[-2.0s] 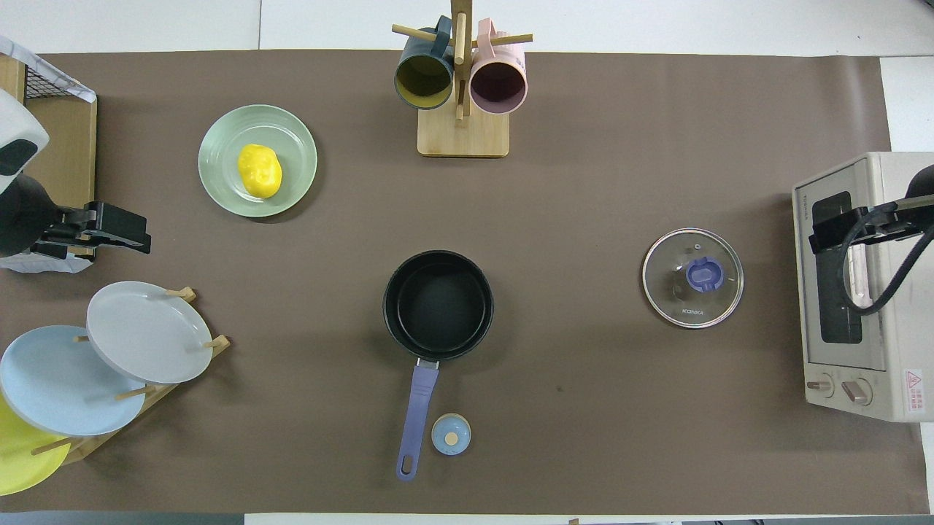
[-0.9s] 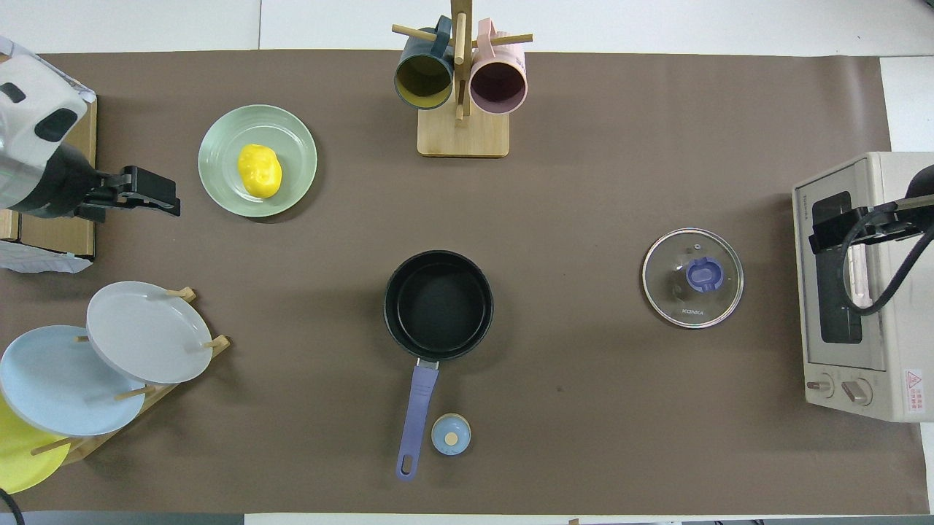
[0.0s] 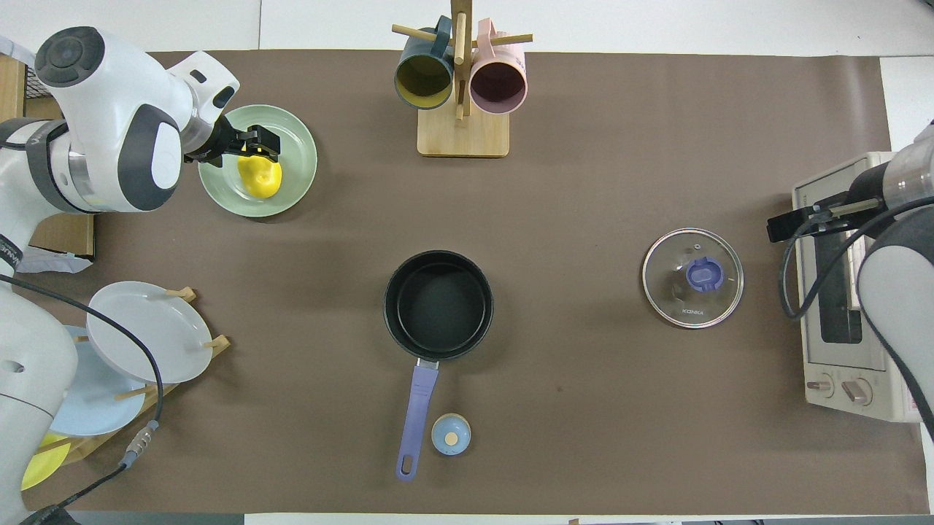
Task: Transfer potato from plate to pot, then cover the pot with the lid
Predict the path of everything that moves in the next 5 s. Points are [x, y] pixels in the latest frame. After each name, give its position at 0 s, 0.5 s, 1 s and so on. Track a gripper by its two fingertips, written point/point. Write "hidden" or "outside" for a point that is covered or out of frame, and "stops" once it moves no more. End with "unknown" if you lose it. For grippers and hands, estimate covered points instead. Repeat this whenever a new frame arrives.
yellow potato: [260, 171] [260, 171] [260, 171] [258, 170] [254, 171] [284, 218] [393, 289] [434, 314] stops
glass lid with purple knob: [692, 277] [692, 277] [692, 277] [692, 277] [692, 277] [693, 274] [699, 255] [708, 240] [710, 238] [706, 240] [703, 241]
robot's left gripper: [269, 152]/[218, 157] [270, 151]/[219, 155] [276, 154]/[225, 157] [277, 160]/[233, 161] [260, 145]/[223, 150] [308, 201]/[262, 213] [427, 275]/[384, 282] [454, 299]/[415, 303] [452, 295]/[415, 296] [453, 295]/[416, 294] [459, 295]/[406, 293]
robot's right gripper: [843, 218]/[772, 232] [754, 223]/[698, 237] [734, 245]/[682, 261] [728, 263]/[678, 278] [724, 268]/[676, 283] [716, 270]/[682, 280] [725, 249]/[689, 260] [740, 222]/[699, 235] [752, 225]/[709, 238] [738, 227]/[695, 241] [737, 226]/[694, 240]

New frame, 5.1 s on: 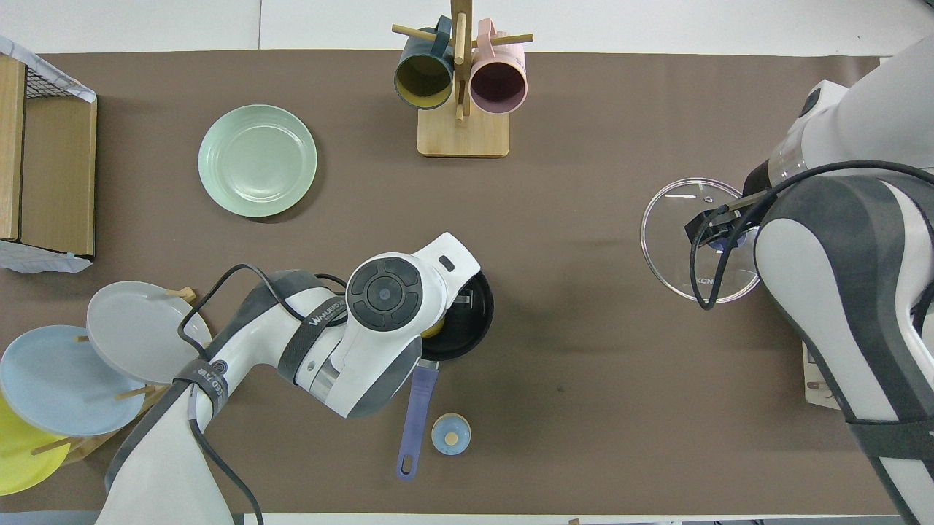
glass lid with purple knob: [702, 241] [687, 234] [579, 250] hidden hidden hidden hidden hidden hidden hidden hidden
robot's left gripper: [457, 295]/[404, 293] [417, 272]/[357, 273] [226, 213]/[152, 216] [130, 230]/[52, 228] [108, 238]/[23, 235] [121, 237]/[39, 234] stops
robot's right gripper: [736, 226]/[694, 240] [720, 220]/[677, 234] [605, 238]/[560, 246] [485, 265]/[443, 271] [459, 275]/[418, 281] [458, 284]/[418, 289] [450, 298]/[410, 301] stops

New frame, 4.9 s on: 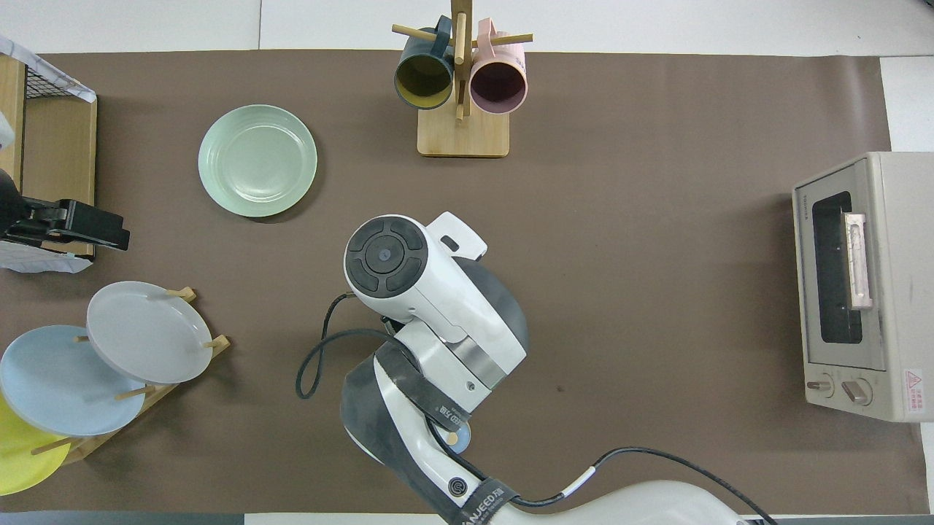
robot's right gripper: [454, 302]/[414, 304] [456, 302]/[415, 304] [481, 277]/[421, 276] [616, 227]/[547, 225] [779, 230]/[701, 230] [803, 241]/[723, 242] [818, 247]/[739, 245] [843, 244]/[764, 240] [856, 241]/[777, 240] stops

